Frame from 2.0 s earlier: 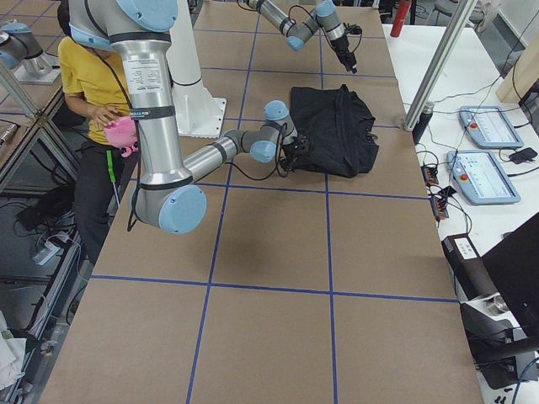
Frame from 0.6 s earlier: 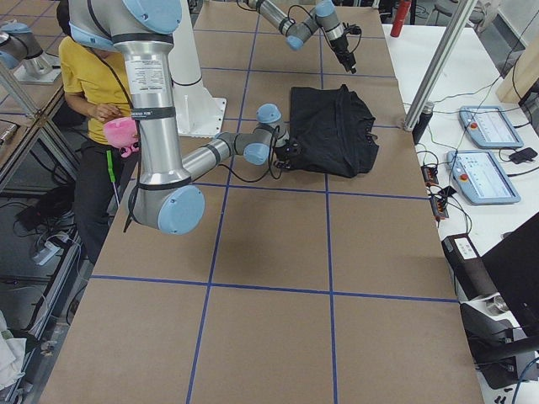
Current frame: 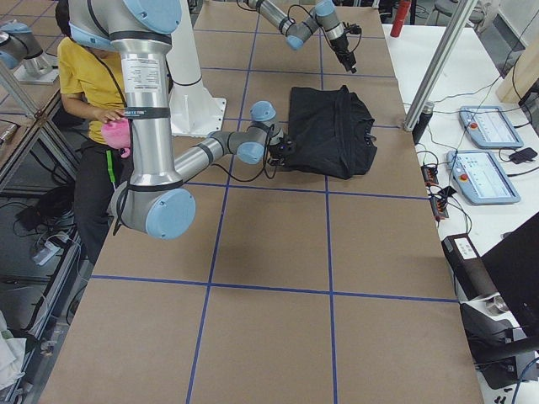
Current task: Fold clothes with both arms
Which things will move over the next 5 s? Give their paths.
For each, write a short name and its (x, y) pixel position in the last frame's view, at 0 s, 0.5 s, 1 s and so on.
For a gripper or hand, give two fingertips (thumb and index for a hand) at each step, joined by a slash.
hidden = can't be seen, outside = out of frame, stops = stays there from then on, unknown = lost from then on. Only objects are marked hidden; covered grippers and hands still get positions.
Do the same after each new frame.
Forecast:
black t-shirt: (329, 132) (314, 137) (297, 142) (277, 145) (269, 146) (269, 146) (270, 145) (276, 143) (282, 142) (291, 139) (300, 136)
hand on the left: (119, 112)/(121, 117) (114, 117)/(115, 123) (112, 121)/(113, 128) (116, 123)/(118, 129) (118, 123)/(121, 129) (118, 122)/(122, 129) (118, 121)/(122, 129) (112, 123)/(119, 133) (107, 125)/(116, 137) (110, 122)/(118, 132) (113, 118)/(120, 127)
robot's left gripper: (348, 71)/(353, 73) (346, 69)/(351, 71) (335, 68)/(341, 69) (316, 74)/(321, 75) (292, 86)/(297, 88) (283, 94)/(287, 97) (282, 96)/(285, 99) (285, 96)/(285, 96) (316, 88)/(316, 88) (354, 96)/(354, 96) (367, 97)/(369, 98)
robot's right gripper: (285, 165)/(284, 165) (248, 154)/(248, 154) (199, 139)/(198, 140) (206, 133)/(196, 142) (230, 130)/(215, 143) (234, 131)/(218, 144) (235, 131)/(219, 144) (236, 131)/(220, 144) (240, 131)/(223, 144) (244, 131)/(227, 144) (249, 131)/(233, 144)

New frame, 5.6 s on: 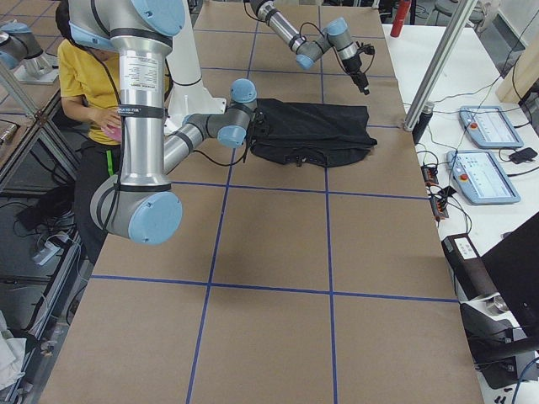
hand on the left: (118, 114)/(123, 120) (115, 109)/(117, 118) (113, 106)/(114, 115) (107, 107)/(109, 117) (100, 109)/(104, 119) (98, 112)/(104, 124) (100, 117)/(107, 131) (103, 115)/(109, 129) (107, 109)/(111, 119) (111, 102)/(112, 110) (113, 102)/(114, 110)
robot's left gripper: (344, 81)/(350, 84) (329, 70)/(334, 73) (323, 67)/(326, 70) (321, 68)/(324, 71) (320, 69)/(323, 72) stops
robot's right gripper: (262, 126)/(248, 141) (253, 127)/(248, 141) (254, 126)/(254, 136) (255, 129)/(256, 136) (253, 132)/(254, 138) (253, 136)/(253, 136) (257, 134)/(257, 134) (239, 148)/(239, 148) (244, 148)/(243, 150) (255, 137)/(245, 148) (263, 141)/(248, 153)

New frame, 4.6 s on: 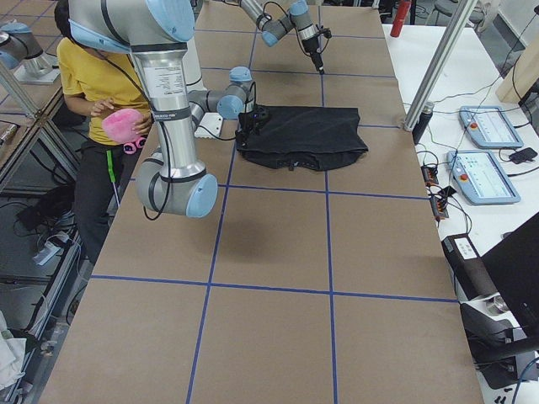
hand on the left: (112, 101)/(113, 108) (113, 102)/(115, 111) (114, 103)/(116, 113) (115, 103)/(116, 114) (114, 103)/(116, 112) (115, 104)/(117, 112) (116, 106)/(118, 113) (117, 107)/(119, 113) (112, 110)/(115, 118) (104, 113)/(109, 124) (99, 116)/(104, 128)
robot's left gripper: (318, 71)/(322, 75) (318, 72)/(321, 75) (318, 72)/(321, 76) (317, 72)/(321, 76) (318, 72)/(321, 76) (318, 72)/(321, 76) (315, 73)/(319, 76) (289, 78)/(294, 78) (259, 92)/(265, 92) (250, 100)/(254, 101) (246, 104)/(249, 106)
robot's right gripper: (258, 137)/(246, 149) (264, 142)/(249, 154) (260, 145)/(245, 155) (256, 146)/(241, 156) (254, 149)/(241, 158) (250, 153)/(247, 155) (249, 150)/(248, 150) stops

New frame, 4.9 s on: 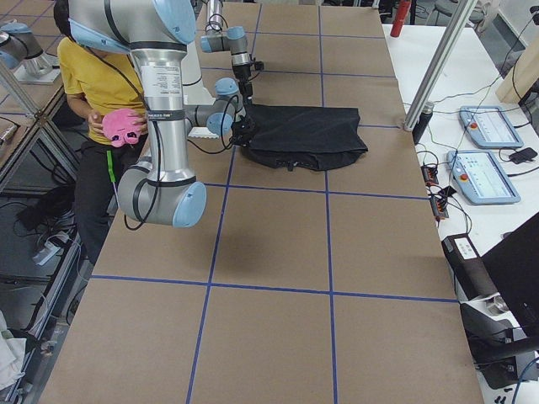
black t-shirt: (302, 136) (302, 136) (302, 136) (299, 135) (295, 134) (300, 134) (312, 135) (318, 135) (323, 136) stops
hand on the left: (99, 116)/(104, 128) (99, 117)/(104, 129) (100, 117)/(104, 130) (103, 117)/(105, 130) (106, 116)/(106, 129) (111, 127)/(110, 139) (119, 146)/(116, 158) (118, 133)/(116, 148) (116, 115)/(116, 133) (113, 112)/(116, 127) outside
hand on the right: (140, 117)/(132, 122) (141, 119)/(134, 126) (141, 120)/(136, 130) outside outside outside (140, 120)/(133, 129) (136, 113)/(133, 125) (131, 106)/(132, 121) (129, 107)/(131, 120) outside
robot's left gripper: (246, 104)/(250, 105) (245, 105)/(248, 106) (245, 107)/(245, 107) (244, 105)/(244, 105) (239, 93)/(239, 93) (260, 79)/(260, 79) (303, 83)/(303, 83) (337, 90)/(337, 90) (354, 82)/(363, 83) (349, 72)/(356, 74) (332, 44)/(329, 49)
robot's right gripper: (248, 147)/(248, 148) (248, 147)/(248, 147) (248, 146)/(248, 146) (249, 145)/(248, 145) (244, 137)/(244, 138) (256, 131)/(255, 131) (295, 130)/(295, 130) (338, 140)/(337, 140) (366, 139)/(358, 147) (369, 138)/(359, 152) (363, 176)/(360, 195)

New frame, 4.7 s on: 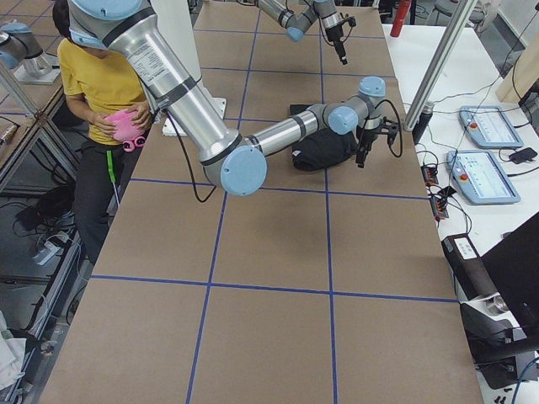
hand on the left: (112, 115)/(116, 126) outside outside (121, 115)/(122, 126) (125, 120)/(126, 131) (128, 125)/(129, 136) (128, 123)/(129, 135) (128, 122)/(128, 134) (126, 128)/(128, 138) (125, 134)/(128, 141) (116, 133)/(119, 140)
hand on the right: (128, 109)/(131, 120) outside outside (129, 111)/(133, 124) (130, 115)/(134, 129) (131, 119)/(136, 133) (130, 120)/(134, 134) (128, 121)/(132, 134) (127, 123)/(131, 136) (126, 125)/(130, 137) (121, 128)/(124, 139)
robot's left gripper: (341, 60)/(343, 63) (324, 28)/(319, 34) (308, 6)/(301, 12) outside/(297, 5) outside/(293, 4) outside/(293, 2) stops
robot's right gripper: (367, 153)/(361, 169) (350, 206)/(350, 228) (311, 252)/(312, 280) (294, 261)/(295, 289) (278, 259)/(280, 288) (274, 248)/(275, 276) stops

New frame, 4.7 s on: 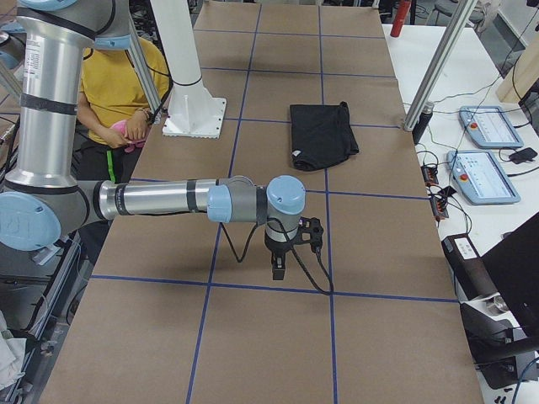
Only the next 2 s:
pink plush toy: (127, 133) (115, 128) (102, 122) (91, 121) (84, 133)
hand on the left: (124, 136)/(128, 143) (108, 130)/(111, 137) (92, 123)/(94, 132) (79, 118)/(80, 127) outside
hand on the right: (125, 126)/(130, 138) (118, 129)/(119, 140) (110, 132)/(109, 142) (103, 137)/(99, 145) (99, 147)/(94, 155)

